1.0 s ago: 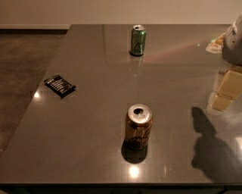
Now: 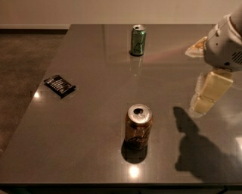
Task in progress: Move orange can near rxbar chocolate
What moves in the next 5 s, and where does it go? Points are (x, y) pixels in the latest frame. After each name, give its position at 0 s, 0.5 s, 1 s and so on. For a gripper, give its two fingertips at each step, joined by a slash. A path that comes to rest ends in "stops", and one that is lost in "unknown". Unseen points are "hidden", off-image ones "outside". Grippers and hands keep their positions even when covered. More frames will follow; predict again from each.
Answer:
orange can: (138, 127) (138, 127) (138, 127) (138, 127) (138, 127) (137, 125) (133, 118) (118, 106) (105, 96) (103, 94) (98, 88)
robot gripper: (186, 53)/(193, 115) (170, 65)/(180, 129) (154, 76)/(167, 144) (142, 86)/(156, 156) (137, 98)/(144, 148) (132, 106)/(135, 136) (130, 99)/(130, 127) (117, 87)/(111, 113) (105, 79)/(95, 102) (103, 77)/(93, 100) (99, 72)/(88, 92)

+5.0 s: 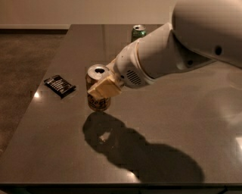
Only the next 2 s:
orange can: (98, 88) (88, 83) (80, 81) (77, 82) (76, 83)
robot gripper: (99, 72)/(88, 92) (88, 69)/(78, 87) (79, 69)/(70, 86) (77, 70)/(67, 86) (76, 70)/(66, 86)

